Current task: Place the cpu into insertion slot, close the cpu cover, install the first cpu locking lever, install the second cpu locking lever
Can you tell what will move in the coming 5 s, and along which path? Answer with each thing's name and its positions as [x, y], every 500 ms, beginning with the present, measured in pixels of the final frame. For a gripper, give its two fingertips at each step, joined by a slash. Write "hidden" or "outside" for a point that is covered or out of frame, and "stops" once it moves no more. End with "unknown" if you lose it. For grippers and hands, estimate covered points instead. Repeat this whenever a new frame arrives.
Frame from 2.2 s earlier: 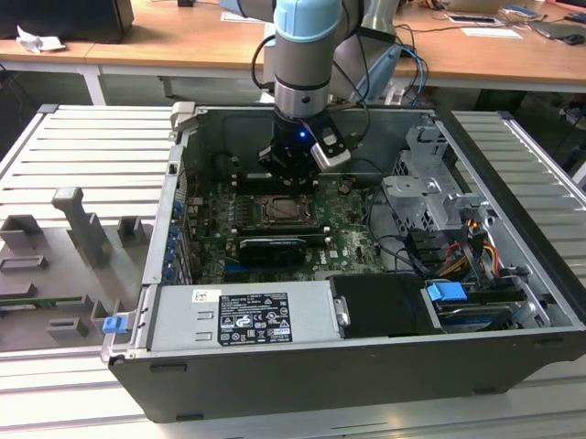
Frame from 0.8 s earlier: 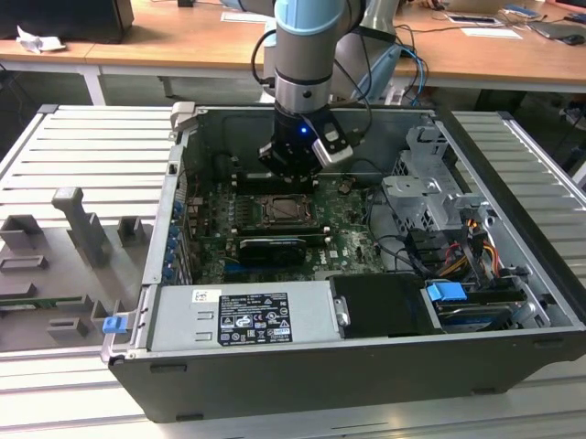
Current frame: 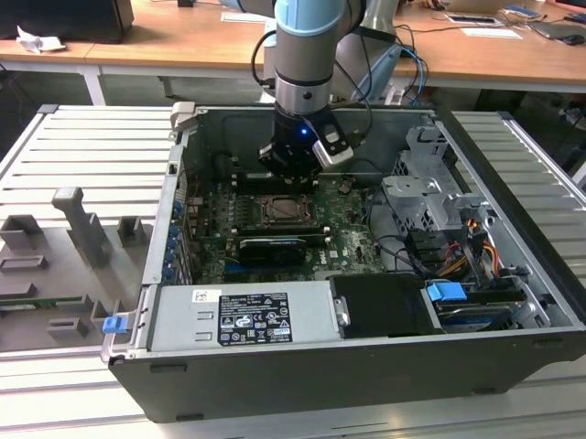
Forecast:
gripper: [295, 193]/[295, 193] [296, 196]/[296, 196] [297, 191]/[296, 191] [297, 192]/[297, 192] [298, 196]/[297, 196] [298, 194]/[298, 194] [299, 188]/[299, 188] [299, 187]/[299, 187] [298, 193]/[298, 193] [298, 200]/[298, 200] [299, 211]/[299, 211]

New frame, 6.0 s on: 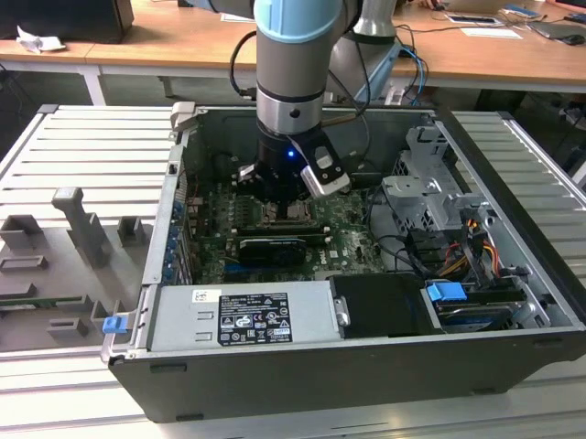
gripper: [280, 218]/[280, 219] [274, 224]/[274, 224] [272, 227]/[272, 227] [268, 227]/[267, 227] [265, 228]/[265, 228] [263, 227]/[262, 227] [262, 227]/[262, 227] [262, 225]/[262, 225] stops

